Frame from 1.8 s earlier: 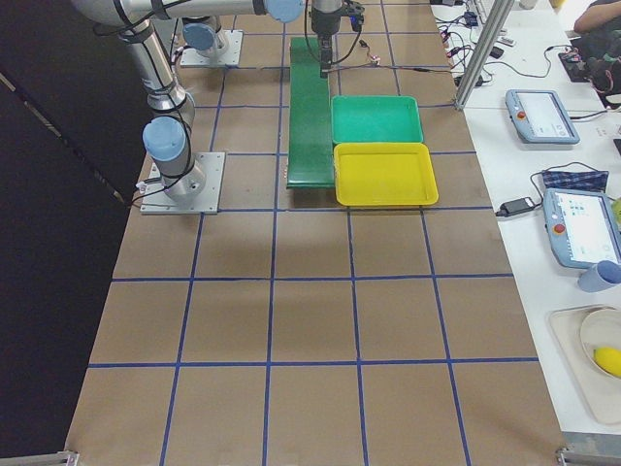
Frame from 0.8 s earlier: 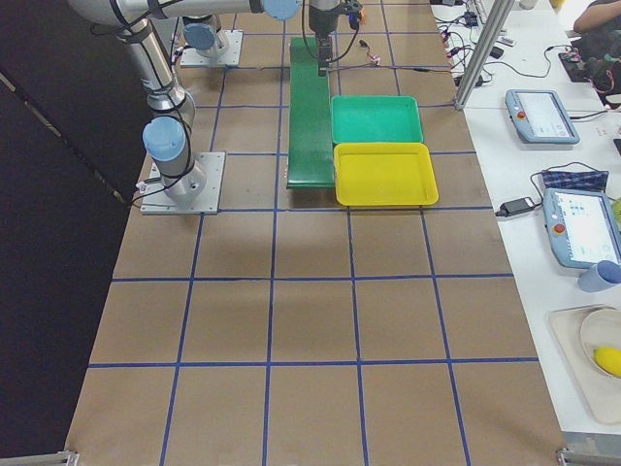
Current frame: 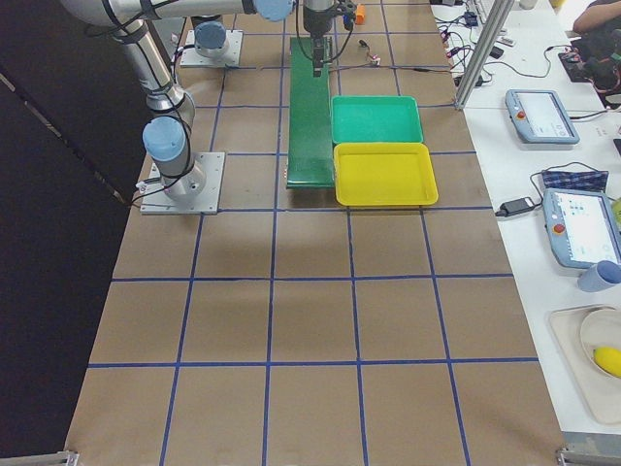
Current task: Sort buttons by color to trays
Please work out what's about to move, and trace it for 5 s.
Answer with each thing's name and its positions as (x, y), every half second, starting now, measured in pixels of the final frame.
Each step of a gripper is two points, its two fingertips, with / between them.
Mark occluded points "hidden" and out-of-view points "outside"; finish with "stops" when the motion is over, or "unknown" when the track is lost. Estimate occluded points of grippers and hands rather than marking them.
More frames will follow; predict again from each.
robot's left gripper: outside (324, 3)/(328, 13) (321, 11)/(324, 21) (319, 15)/(324, 24) (320, 17)/(325, 25) stops
robot's right gripper: (315, 58)/(317, 77) (316, 57)/(317, 76) (321, 58)/(323, 76) (330, 56)/(332, 74) stops

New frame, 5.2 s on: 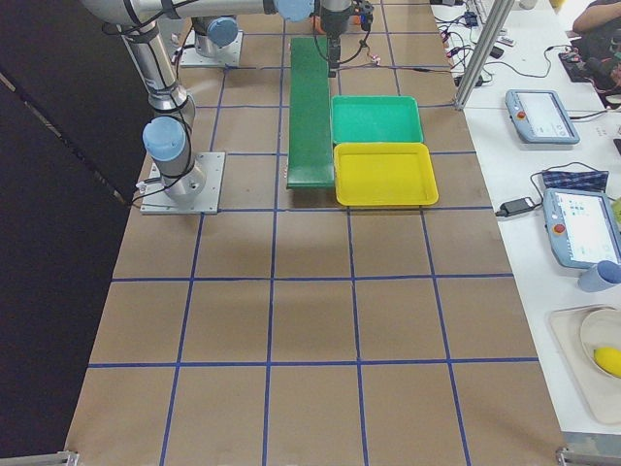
orange cylinder: hidden hidden hidden (312, 28) (307, 36) (309, 41) (312, 44) hidden hidden hidden hidden
robot's left gripper: (317, 21)/(325, 29) (316, 23)/(323, 30) (318, 15)/(323, 24) (317, 22)/(318, 32) (309, 34)/(307, 43) (309, 37)/(309, 47) (315, 31)/(317, 41) (325, 13)/(327, 23) (325, 2)/(326, 10) stops
robot's right gripper: (330, 58)/(332, 77) (330, 58)/(332, 76) (330, 58)/(332, 76) (330, 59)/(332, 77) (330, 59)/(332, 77) (330, 59)/(332, 78) (326, 64)/(328, 82) (307, 98)/(308, 116) (305, 118)/(306, 135) (307, 118)/(308, 136) (311, 116)/(312, 134)

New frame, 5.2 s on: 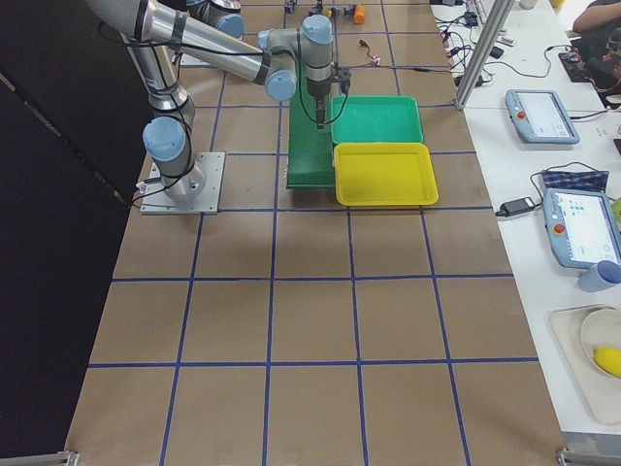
orange cylinder: hidden hidden (310, 62) hidden hidden hidden hidden hidden hidden (311, 85) (311, 87)
robot's left gripper: (327, 4)/(320, 12) (322, 10)/(315, 16) (320, 12)/(312, 18) (319, 11)/(312, 17) (320, 8)/(312, 14) (320, 10)/(311, 16) (320, 11)/(311, 17) (320, 9)/(313, 14) (322, 2)/(317, 9) (325, 8)/(323, 15) (316, 26)/(318, 34)
robot's right gripper: (319, 111)/(320, 129) (325, 106)/(326, 124) (323, 107)/(324, 125) (323, 106)/(323, 124) (323, 105)/(323, 123) (322, 100)/(323, 119) (315, 91)/(319, 108) (309, 88)/(320, 104) (306, 91)/(323, 103) (305, 97)/(328, 103) (310, 112)/(335, 115)

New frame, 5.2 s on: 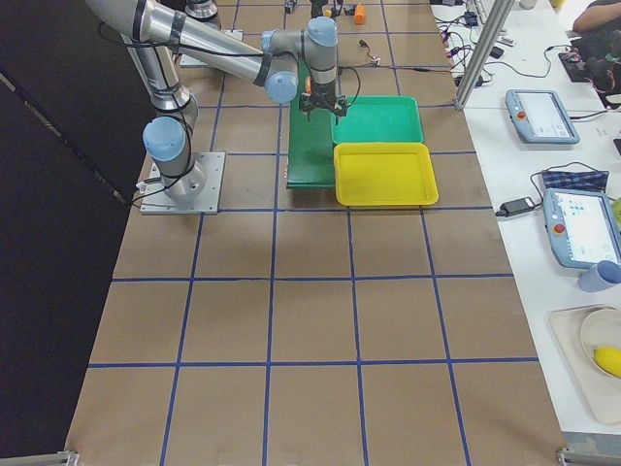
orange cylinder: (310, 88) hidden hidden hidden hidden hidden hidden hidden (310, 116) (310, 119) (310, 122)
robot's left gripper: (312, 32)/(314, 40) (311, 39)/(313, 47) (313, 35)/(315, 45) (317, 24)/(320, 33) (313, 7)/(313, 16) outside/(300, 3) outside/(295, 3) outside/(291, 4) (299, 2)/(291, 9) (295, 7)/(288, 13) (293, 8)/(286, 14)
robot's right gripper: (311, 122)/(336, 126) (309, 134)/(334, 138) (303, 136)/(328, 140) (300, 137)/(326, 140) (301, 136)/(326, 140) (304, 136)/(329, 139) (303, 136)/(329, 139) (304, 134)/(329, 136) (303, 133)/(329, 135) (298, 136)/(323, 138) (293, 138)/(318, 141)

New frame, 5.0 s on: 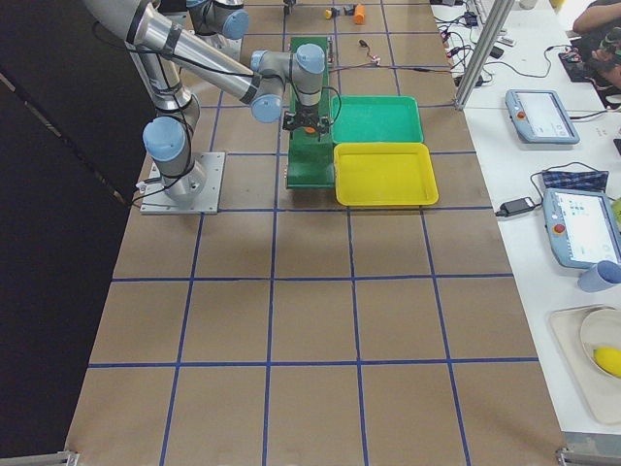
orange cylinder: (310, 121) (310, 125) (310, 128) (310, 131) (310, 134) (310, 137) (310, 140) (310, 143) (310, 147) (310, 151) (310, 155)
small dark button: (289, 7) (289, 6) (295, 8) (305, 11) (315, 14) (314, 23) (312, 32) hidden hidden hidden hidden
robot's left gripper: (293, 8)/(286, 14) (292, 7)/(286, 14) (296, 3)/(291, 10) (310, 1)/(305, 9) (318, 9)/(316, 15) (315, 28)/(314, 35) (312, 37)/(311, 44) (311, 39)/(310, 48) (320, 26)/(320, 36) (327, 8)/(326, 17) outside/(328, 8)

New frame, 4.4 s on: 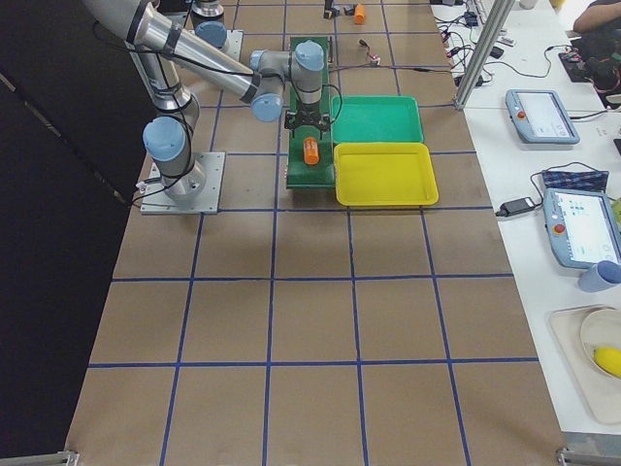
orange cylinder: (310, 150) (310, 155) (310, 159) (310, 162) (310, 166) (310, 170) (310, 174) (311, 187) (314, 214) (316, 228) (316, 228)
black button with yellow cap: (332, 13) (332, 13) (332, 13) (332, 13) (332, 13) (332, 12) (331, 12) (329, 12) (325, 12) (321, 18) (318, 32)
robot's left gripper: (326, 12)/(325, 20) (330, 1)/(328, 8) (330, 3)/(326, 11) (335, 5)/(326, 12) (338, 8)/(327, 14) (337, 10)/(326, 16) (336, 13)/(325, 18) (334, 12)/(326, 17) (326, 11)/(320, 16) (322, 16)/(321, 24) (316, 32)/(317, 40)

